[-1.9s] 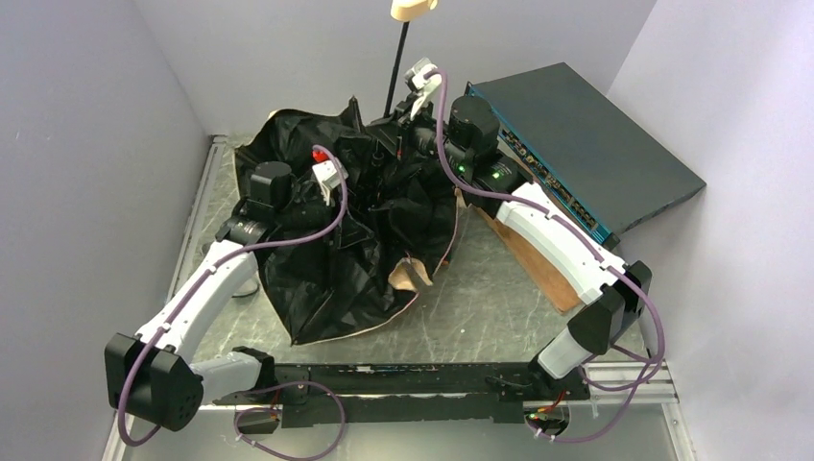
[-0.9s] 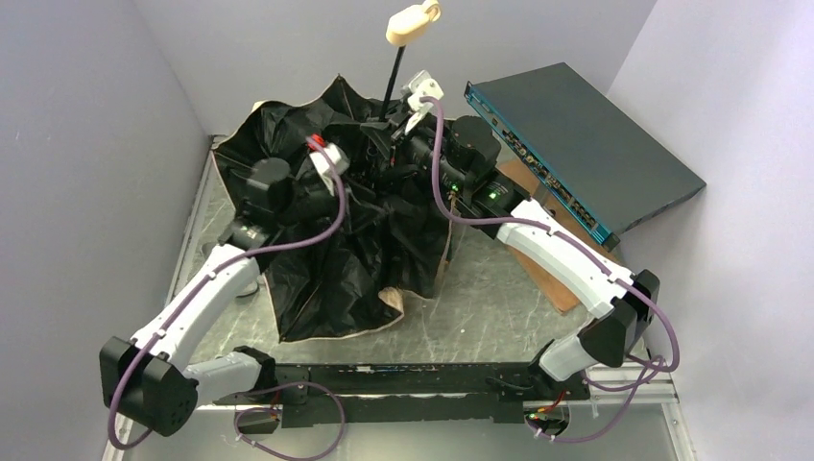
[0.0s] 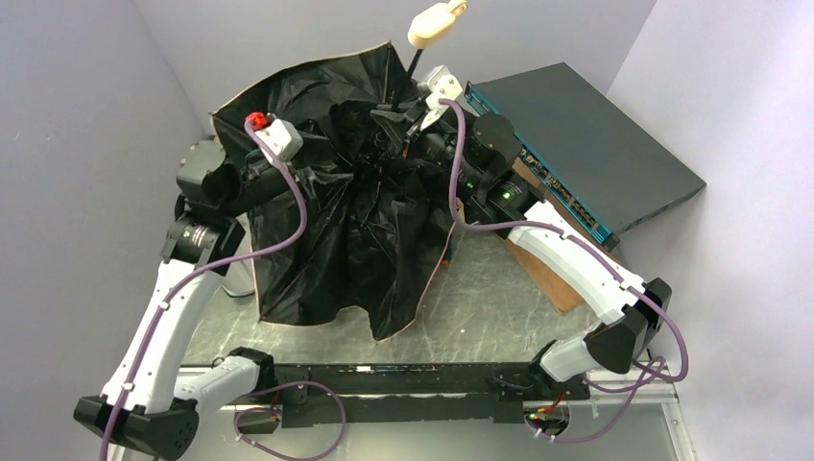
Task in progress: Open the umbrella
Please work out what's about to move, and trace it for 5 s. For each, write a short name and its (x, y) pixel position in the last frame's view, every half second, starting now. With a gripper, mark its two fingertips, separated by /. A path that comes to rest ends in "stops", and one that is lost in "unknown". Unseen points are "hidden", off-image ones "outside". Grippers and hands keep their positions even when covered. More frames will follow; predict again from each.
beige umbrella with black lining: (350, 187) (337, 207) (341, 219) (334, 222) (334, 233) (343, 208) (354, 165) (335, 175) (327, 177) (330, 175) (337, 173)
robot's left gripper: (330, 141)/(353, 174) (315, 142)/(338, 165) (364, 174)/(371, 195) (390, 176)/(393, 191) (412, 209)/(411, 225) (389, 203)/(394, 242) (329, 162)/(351, 198) (348, 156)/(357, 175) (349, 149)/(355, 159) (350, 144)/(353, 150) (354, 138)/(358, 149)
robot's right gripper: (374, 108)/(377, 106) (373, 113)/(376, 111) (386, 112)/(389, 111) (383, 121)/(386, 121) (375, 122)/(378, 122) (374, 132)/(377, 131) (364, 124)/(367, 122) (342, 139)/(345, 136) (334, 145)/(337, 142) (333, 138)/(335, 135) (339, 138)/(341, 135)

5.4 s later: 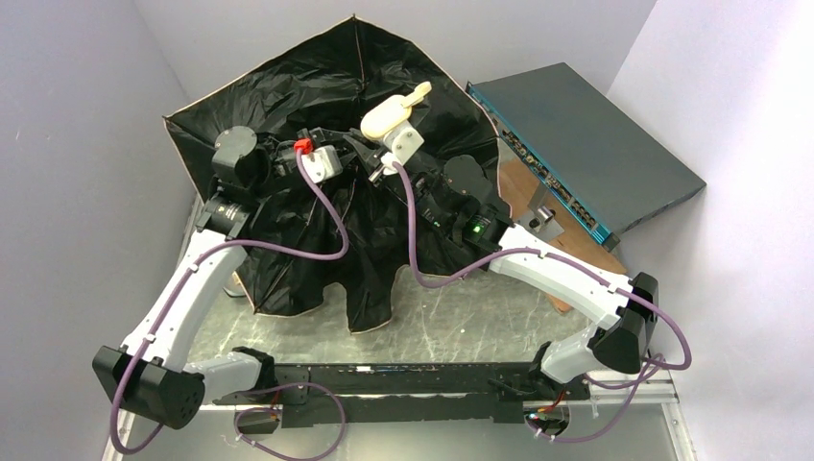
beige umbrella with black lining: (342, 171) (333, 162) (321, 151) (309, 140) (260, 135) (240, 140) (220, 146) (232, 144) (244, 147) (245, 148) (250, 142)
robot's left gripper: (358, 132)/(363, 145) (359, 141)/(361, 149) (359, 133)/(361, 139) (347, 135)/(347, 135) (288, 105)/(288, 105) (264, 93)/(264, 93) (269, 106)/(269, 106) (274, 114)/(275, 114) (275, 108)/(276, 118) (309, 116)/(310, 126) (293, 102)/(293, 108)
robot's right gripper: (344, 133)/(347, 130) (344, 133)/(347, 130) (345, 126)/(348, 123) (339, 139)/(347, 130) (362, 190)/(390, 154) (406, 159)/(434, 136) (393, 170)/(412, 139) (360, 228)/(373, 200) (376, 225)/(377, 224) (371, 223)/(372, 222) (389, 214)/(390, 213)

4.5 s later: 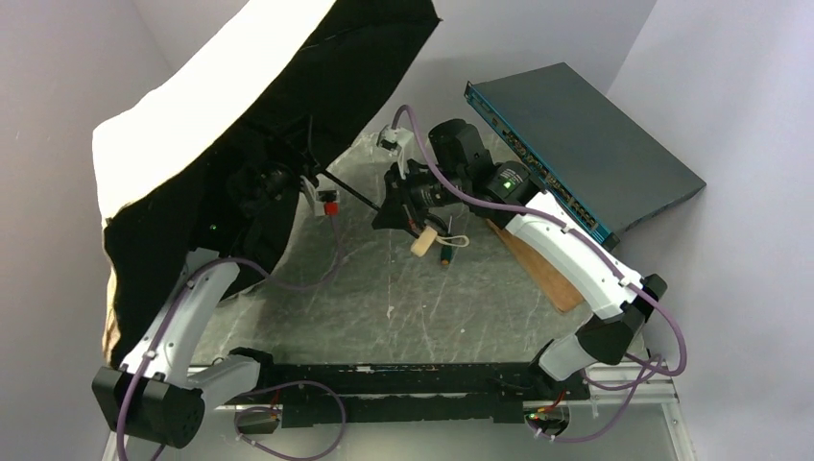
beige umbrella with black lining: (246, 148) (251, 141) (247, 139) (245, 139) (238, 148) (238, 153) (242, 157) (258, 159) (275, 161) (271, 138) (284, 99)
robot's left gripper: (309, 116)/(310, 125) (291, 100)/(291, 107) (281, 89)/(282, 95) (282, 90)/(283, 95) (278, 92)/(283, 115) (321, 147)/(321, 166) (317, 146)/(316, 160) (332, 151)/(328, 161) (337, 148)/(333, 158) (319, 138)/(320, 168) (301, 169)/(309, 205)
robot's right gripper: (373, 223)/(373, 222) (389, 212)/(389, 210) (385, 196)/(386, 194) (385, 197)/(386, 195) (380, 209)/(381, 208) (375, 213)/(376, 212) (377, 227)/(382, 217) (360, 237)/(369, 220) (348, 241)/(348, 241) (348, 197)/(349, 197) (366, 151)/(366, 151)

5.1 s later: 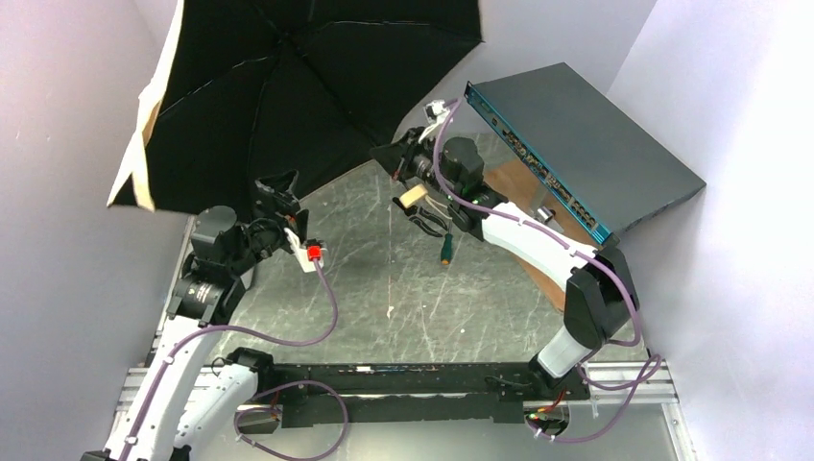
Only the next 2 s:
beige umbrella with black lining: (293, 87) (338, 138) (384, 189) (385, 195) (390, 203)
robot's left gripper: (298, 173)/(308, 210) (290, 207)/(305, 246) (291, 277)/(295, 318) (288, 290)/(290, 331) (282, 288)/(286, 329)
robot's right gripper: (374, 149)/(375, 148) (381, 183)/(389, 180) (378, 226)/(397, 211) (361, 214)/(379, 198) (400, 247)/(423, 216)

